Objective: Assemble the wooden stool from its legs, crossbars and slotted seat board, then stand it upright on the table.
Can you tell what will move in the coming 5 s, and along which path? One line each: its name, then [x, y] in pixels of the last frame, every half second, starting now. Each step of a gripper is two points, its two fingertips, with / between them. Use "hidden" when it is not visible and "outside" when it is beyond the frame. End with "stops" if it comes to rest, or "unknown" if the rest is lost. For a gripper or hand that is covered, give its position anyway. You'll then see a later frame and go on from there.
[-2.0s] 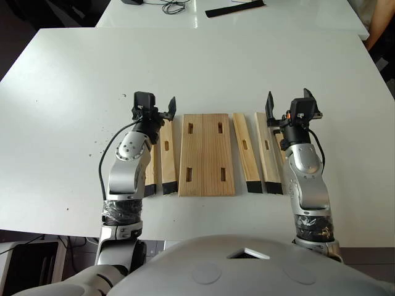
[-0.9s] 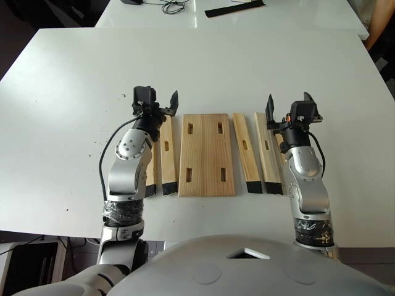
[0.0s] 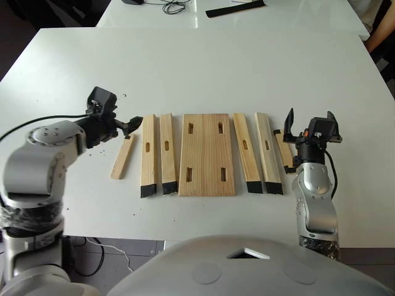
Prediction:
short wooden crossbar: [123, 157] [123, 157] [123, 154] [122, 152] [117, 130] [173, 42] [201, 41] [218, 66] [229, 80] [233, 86] [231, 86]
left gripper: [114, 105]/[143, 117] [114, 145]/[135, 158] [117, 149]/[135, 159] [121, 152]/[136, 160] [110, 131]/[122, 135] [163, 46]/[176, 52] [192, 43]/[203, 50] [211, 66]/[218, 73] [222, 80]/[225, 89] [221, 87]/[227, 97] [222, 84]/[227, 95]
right gripper: [293, 107]/[328, 111] [325, 113]/[366, 124] [319, 110]/[360, 119] [314, 107]/[353, 115] [313, 107]/[352, 115] [301, 82]/[336, 83] [271, 81]/[302, 73] [238, 86]/[265, 71] [221, 85]/[245, 68] [218, 82]/[233, 69] [220, 84]/[228, 76]

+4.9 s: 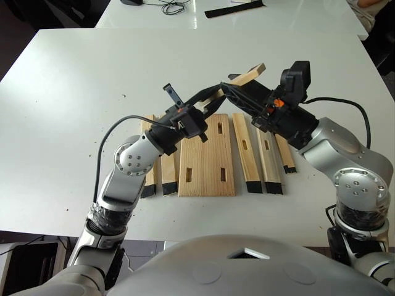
short wooden crossbar: [231, 85] [231, 87] [248, 91] [288, 97] [283, 136] [278, 145] [279, 148] [278, 146] [276, 137] [274, 134] [272, 138]
pale wooden leg with black tip: [268, 153] [268, 153] [268, 153] [268, 153] [268, 153] [268, 153] [266, 157] [266, 160] [263, 154] [261, 153] [260, 156]
left gripper: [222, 84]/[227, 94] [220, 83]/[225, 97] [208, 84]/[215, 99] [181, 87]/[193, 101] [184, 85]/[195, 99] [187, 85]/[199, 100] [191, 87]/[202, 101] [195, 88]/[206, 103] [202, 88]/[212, 104] [205, 88]/[215, 104] [205, 87]/[215, 103]
right gripper: [220, 83]/[228, 76] [220, 86]/[228, 78] [236, 92]/[244, 82] [276, 100]/[285, 89] [273, 141]/[278, 128] [270, 150]/[275, 137] [271, 153]/[276, 140] [271, 153]/[274, 140] [268, 142]/[271, 131] [266, 144]/[270, 132] [266, 155]/[272, 140]

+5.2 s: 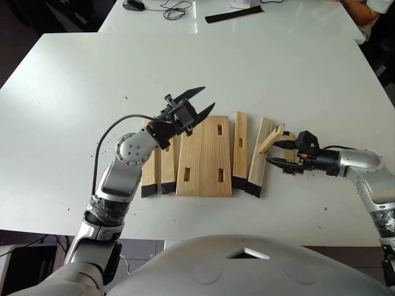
short wooden crossbar: [272, 139] [273, 137] [273, 137] [273, 136] [272, 134] [273, 133] [271, 133] stops
pale wooden leg with black tip: [259, 157] [261, 155] [261, 155] [261, 155] [261, 153] [261, 152] [261, 152] [261, 152] stops
left gripper: [206, 87]/[215, 102] [202, 85]/[213, 101] [203, 85]/[214, 100] [205, 85]/[216, 100] [206, 85]/[216, 100] [200, 83]/[211, 98] [198, 83]/[209, 98] [198, 86]/[209, 101] [194, 89]/[205, 103] [189, 89]/[200, 103] [190, 88]/[202, 102]
right gripper: [265, 159]/[272, 144] [273, 119]/[283, 99] [263, 88]/[277, 68] [266, 67]/[280, 50] [277, 52]/[292, 38] [243, 156]/[251, 134] [242, 171]/[250, 157] [255, 184]/[261, 168] [264, 175]/[276, 160] [261, 163]/[281, 152] [262, 165]/[281, 156]

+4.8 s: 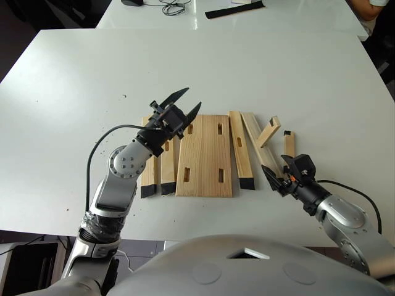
short wooden crossbar: [268, 132] [270, 130] [280, 115] [302, 80] [323, 45] [330, 35] [328, 43] [325, 50] [324, 55] [321, 67] [317, 75]
pale wooden leg with black tip: [263, 150] [265, 149] [261, 136] [248, 104] [235, 71] [227, 66] [222, 77] [217, 89] [219, 94] [222, 99] [220, 105]
left gripper: [189, 88]/[201, 102] [190, 88]/[202, 102] [191, 81]/[205, 93] [193, 64]/[209, 71] [194, 47]/[213, 49] [202, 53]/[221, 57] [214, 75]/[232, 85] [226, 96]/[243, 113] [235, 102]/[251, 123] [246, 89]/[254, 118] [243, 94]/[246, 115]
right gripper: [261, 165]/[281, 155] [264, 165]/[280, 158] [267, 161]/[281, 153] [270, 150]/[283, 133] [273, 139]/[284, 114] [274, 139]/[284, 110] [273, 146]/[281, 116] [273, 152]/[279, 122] [272, 154]/[278, 124] [271, 157]/[276, 128] [270, 162]/[275, 133]

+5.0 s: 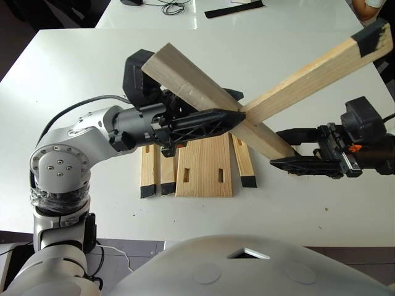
short wooden crossbar: [317, 75] [269, 104] [221, 133] [202, 150] [198, 157] [199, 165] [204, 170] [227, 136] [228, 126] stops
slotted wooden seat board: [204, 155] [204, 155] [204, 155] [204, 155] [201, 157] [201, 157] [205, 155] [221, 134] [222, 128] stops
wooden leg with black tip: [241, 149] [241, 149] [241, 149] [241, 149] [241, 149] [241, 149] [241, 149] [253, 147] stops
pale wooden leg with black tip: [220, 105] [194, 119] [167, 133] [155, 146] [151, 150] [152, 158] [158, 165] [188, 133] [190, 124] stops
left gripper: [243, 94]/[246, 115] [214, 110]/[215, 130] [184, 125]/[185, 145] [172, 139]/[171, 159] [169, 142]/[167, 163] [171, 151]/[168, 172] [177, 157]/[175, 179] [200, 126]/[201, 145] [190, 124]/[197, 146] [148, 141]/[161, 157] [138, 150]/[153, 164]
right gripper: [270, 162]/[275, 133] [271, 163]/[278, 138] [272, 164]/[281, 144] [274, 163]/[284, 144] [273, 164]/[283, 145] [272, 164]/[282, 146] [272, 162]/[282, 144] [271, 162]/[280, 142] [268, 165]/[276, 145] [275, 173]/[288, 156] [275, 172]/[288, 155]

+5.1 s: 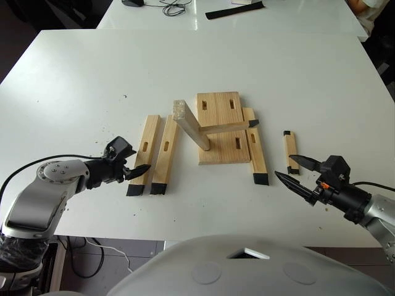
wooden leg with black tip: [144, 155] [131, 154] [133, 152] [113, 59] [144, 12] [251, 34] [293, 75] [289, 85] [289, 95] [298, 109] [308, 122]
left gripper: [136, 152]/[151, 165] [120, 162]/[135, 175] [124, 157]/[138, 165] [107, 65]/[123, 70] [128, 25]/[143, 34] [204, 61]/[215, 88] [232, 96]/[239, 129] [230, 104]/[237, 134] [230, 111]/[235, 143] [224, 114]/[225, 148] [218, 117]/[216, 154]
right gripper: [275, 171]/[288, 155] [273, 175]/[288, 160] [273, 170]/[288, 155] [285, 157]/[301, 142] [295, 135]/[307, 117] [303, 101]/[306, 78] [297, 89]/[302, 64] [285, 102]/[280, 66] [276, 110]/[273, 82] [284, 122]/[284, 97] [292, 134]/[296, 113]

